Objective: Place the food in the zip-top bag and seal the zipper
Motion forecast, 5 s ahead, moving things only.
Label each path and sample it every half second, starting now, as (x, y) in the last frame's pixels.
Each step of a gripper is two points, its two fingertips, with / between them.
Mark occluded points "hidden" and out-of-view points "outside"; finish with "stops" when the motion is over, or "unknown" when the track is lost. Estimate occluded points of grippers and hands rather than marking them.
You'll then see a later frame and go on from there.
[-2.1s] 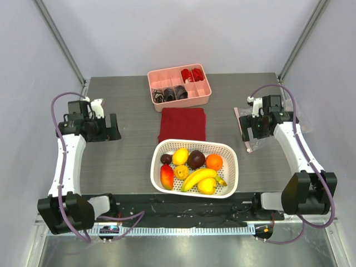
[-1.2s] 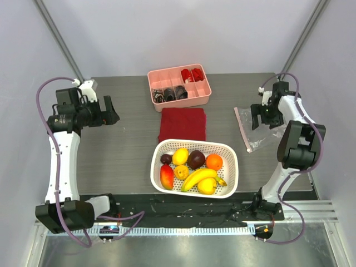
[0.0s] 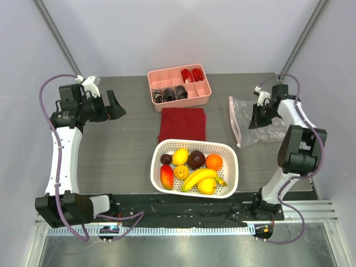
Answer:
clear zip-top bag: (260, 121) (254, 106) (244, 123) (243, 126) (243, 126) (237, 128) (236, 127) (236, 126) (232, 128) (237, 132) (247, 133)
robot's left gripper: (108, 114)/(126, 111) (157, 104)/(171, 103) (205, 121)/(214, 121) (211, 122)/(218, 120) (213, 123)/(219, 121) (219, 127)/(219, 127) (220, 124)/(220, 124) (220, 125)/(220, 125) (198, 128)/(198, 128) (189, 131)/(199, 137) (191, 164)/(197, 180)
robot's right gripper: (250, 128)/(250, 128) (244, 114)/(244, 114) (237, 132)/(237, 132) (237, 134)/(237, 134) (237, 134)/(237, 134) (231, 135)/(238, 135) (223, 126)/(233, 122) (228, 125)/(228, 125) (240, 125)/(240, 125) (243, 132)/(243, 132) (242, 133)/(242, 133)

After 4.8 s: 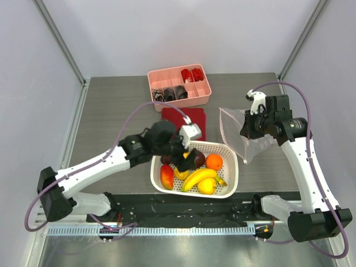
clear zip-top bag: (246, 133) (247, 133) (247, 132) (245, 129) (242, 129) (241, 135) (236, 138) (229, 132) (228, 125) (236, 128) (239, 131)
yellow banana bunch: (201, 178) (201, 178) (204, 164) (205, 130) (206, 108) (208, 121) (210, 133) (228, 138) (232, 133) (237, 137) (241, 142)
robot's left gripper: (188, 151)/(196, 165) (191, 169)/(196, 183) (192, 165)/(196, 171) (187, 131)/(192, 138) (190, 108)/(194, 116) (203, 121)/(204, 128) (210, 128)/(208, 135) (188, 102)/(199, 124) (176, 104)/(192, 112) (176, 137)/(188, 151) (173, 162)/(175, 180)
robot's right gripper: (242, 133)/(242, 133) (242, 132)/(242, 132) (242, 132)/(242, 132) (240, 125)/(240, 125) (235, 128)/(235, 128) (230, 125)/(230, 125) (224, 126)/(224, 126) (227, 121)/(227, 121) (232, 113)/(232, 113) (250, 115)/(250, 115) (245, 126)/(245, 126)

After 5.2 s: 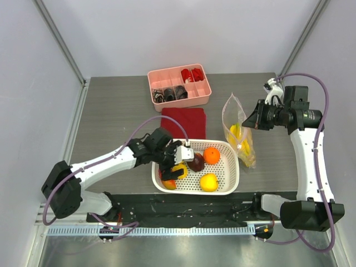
yellow banana bunch: (240, 142) (240, 142) (240, 142) (240, 142) (241, 142) (241, 142) (241, 138) (240, 135) (239, 135) (236, 137) (236, 137)
small yellow pear: (180, 171) (180, 171) hidden (224, 121) (239, 124) (235, 125) (237, 126) (241, 131) (240, 137) (235, 136) (237, 134)
dark red apple: (195, 162) (195, 162) (196, 162) (196, 162) (196, 162) (196, 162) (196, 162) (199, 163) (204, 166) (206, 166) (207, 165)
orange: (211, 156) (211, 156) (212, 156) (213, 156) (213, 156) (213, 156) (213, 156) (215, 156) (220, 157) stops
robot's left gripper: (177, 160)/(178, 179) (183, 166)/(180, 183) (188, 159)/(186, 172) (222, 113)/(228, 126) (233, 120)/(241, 131) (217, 114)/(230, 130) (193, 130)/(206, 144) (193, 154)/(194, 174) (199, 159)/(194, 178) (206, 155)/(201, 174) (209, 161)/(202, 177)
robot's right gripper: (244, 124)/(244, 124) (243, 124)/(243, 124) (243, 124)/(243, 124) (241, 127)/(241, 127) (244, 123)/(244, 123) (244, 123)/(244, 123) (252, 111)/(252, 111) (250, 118)/(250, 118) (245, 122)/(245, 122) stops

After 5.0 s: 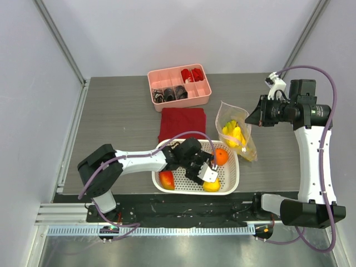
yellow banana bunch: (236, 137) (236, 137) (237, 137) (241, 140) (241, 144) (239, 141) stops
dark red apple: (207, 165) (200, 158) (224, 130) (234, 133) hidden (238, 131) (238, 131) (238, 131) (238, 131) hidden (239, 130)
yellow apple: (211, 184) (211, 183) (211, 182) (211, 182) (211, 182) (211, 182) (211, 180) (215, 167) (226, 138) (236, 133) (238, 142)
robot's left gripper: (209, 161)/(202, 177) (203, 155)/(200, 172) (226, 120)/(229, 140) (235, 126)/(242, 141) (226, 126)/(236, 143) (203, 150)/(211, 169) (208, 168)/(217, 184) (207, 167)/(213, 182) (228, 118)/(237, 137) (229, 118)/(242, 136) (196, 124)/(206, 145)

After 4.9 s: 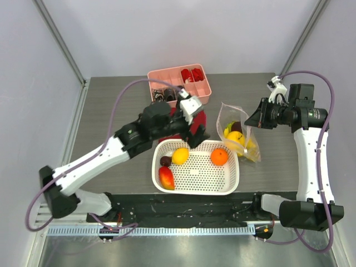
yellow apple: (235, 140) (247, 148) (251, 150) stops
orange: (220, 157) (220, 157) (220, 156) (220, 158) (221, 158) (214, 158) (231, 125) (237, 139) stops
robot's left gripper: (198, 117)/(210, 136) (204, 151)/(205, 172) (218, 148)/(219, 168) (220, 152)/(220, 170) (222, 152)/(222, 170) (214, 150)/(214, 168) (232, 112)/(237, 130) (225, 112)/(235, 132) (179, 120)/(192, 137) (172, 149)/(187, 160) (176, 151)/(189, 161)

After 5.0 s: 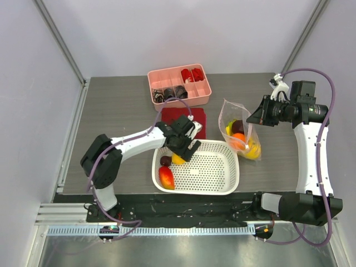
yellow lemon: (180, 156) (192, 135) (219, 113) (236, 127) (238, 139) stops
red-orange mango: (167, 177) (167, 177) (167, 177) (167, 177) (167, 177) (167, 177) (169, 175) (172, 170) (195, 146) (229, 116) (234, 126)
small dark plum: (166, 161) (166, 161) (166, 161) (166, 161) (166, 161) hidden hidden (169, 156) stops
robot's left gripper: (176, 150)/(190, 160) (182, 148)/(192, 157) (217, 100)/(228, 111) (226, 119)/(240, 133) (186, 117)/(196, 137) (168, 159)/(164, 177) (178, 169)/(164, 182) (180, 172)/(168, 181) (197, 157)/(189, 166) (235, 103)/(239, 116) (236, 98)/(245, 119)

